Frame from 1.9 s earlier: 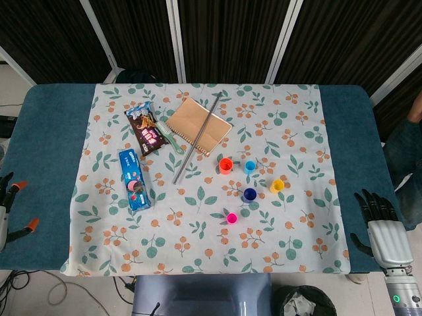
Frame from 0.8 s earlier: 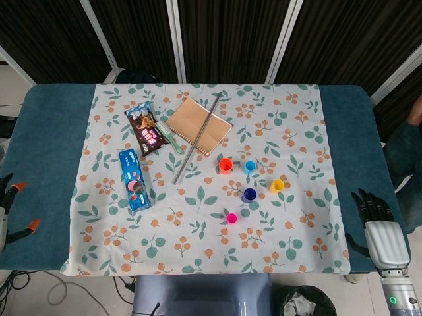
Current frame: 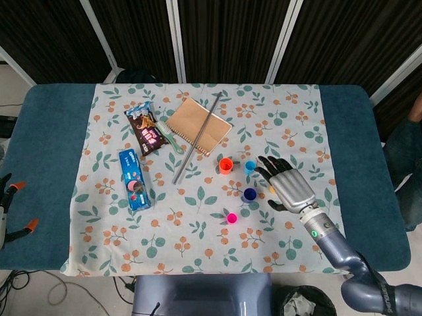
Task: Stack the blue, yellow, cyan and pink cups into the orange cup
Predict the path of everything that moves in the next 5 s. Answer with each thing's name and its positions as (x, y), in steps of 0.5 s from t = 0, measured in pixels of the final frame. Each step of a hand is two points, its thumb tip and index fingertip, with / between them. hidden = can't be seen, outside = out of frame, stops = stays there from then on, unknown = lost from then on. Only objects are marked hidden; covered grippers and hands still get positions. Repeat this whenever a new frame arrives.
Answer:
dark blue cup: (249, 196) (249, 196) (249, 196) (249, 196) (249, 196) (249, 194) (244, 182) (235, 166) (228, 162) (226, 164) (224, 168)
right robot hand: (269, 201)/(255, 169) (245, 205)/(232, 181) (251, 205)/(241, 184) (251, 203)/(243, 186) (253, 203)/(246, 188) (252, 200)/(246, 186) (247, 190)/(241, 176) (238, 174)/(232, 160) (231, 170)/(225, 156) (230, 171)/(223, 157) (231, 173)/(221, 151)

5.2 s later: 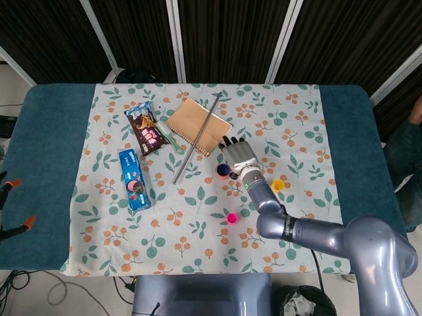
yellow cup: (277, 186) (277, 186) hidden (277, 186) (277, 186) (277, 186) (276, 187) (275, 184) (269, 172) (245, 161) (230, 161)
right robot hand: (231, 174)/(220, 147) (241, 180)/(228, 149) (270, 202)/(258, 175) (277, 198)/(268, 175) (280, 196)/(274, 177) (280, 194)/(276, 178) (279, 194)/(276, 180) (277, 191)/(275, 177) (272, 179)/(269, 165) (249, 168)/(245, 153) (234, 168)/(230, 153)

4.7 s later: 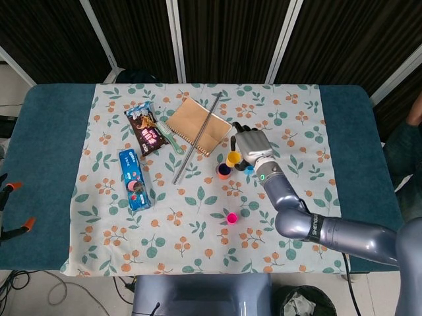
yellow cup: (233, 159) (228, 163) (229, 165) (227, 166) (224, 170) stops
right robot hand: (237, 166)/(233, 151) (232, 170)/(229, 155) (233, 172)/(229, 157) (231, 172)/(228, 158) (231, 174)/(222, 144) (245, 172)/(239, 149) (248, 174)/(244, 157) (247, 174)/(244, 159) (247, 173)/(245, 161) stops

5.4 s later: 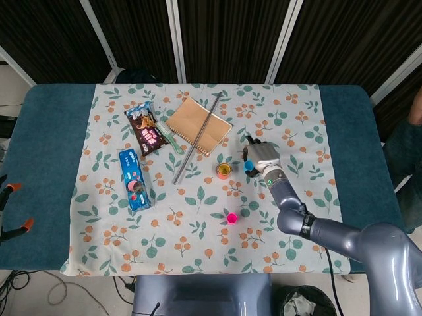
cyan cup: (249, 167) (239, 163) (227, 165) (227, 168) (224, 170) stops
right robot hand: (247, 172)/(245, 161) (239, 169)/(236, 157) (225, 172)/(224, 159) (226, 174)/(224, 162) (229, 181)/(218, 147) (241, 206)/(226, 182) (238, 228)/(225, 212) (233, 226)/(223, 211) (233, 225)/(226, 213) (234, 225)/(227, 214) (233, 222)/(227, 211)

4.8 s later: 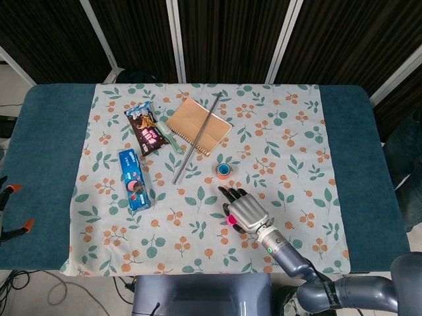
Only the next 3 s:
pink cup: (232, 219) (229, 210) (224, 186) (222, 167) stops
right robot hand: (234, 226)/(228, 215) (231, 217)/(225, 205) (225, 193)/(219, 181) (222, 174)/(218, 161) (225, 172)/(220, 160) (229, 177)/(220, 156) (239, 182)/(226, 147)

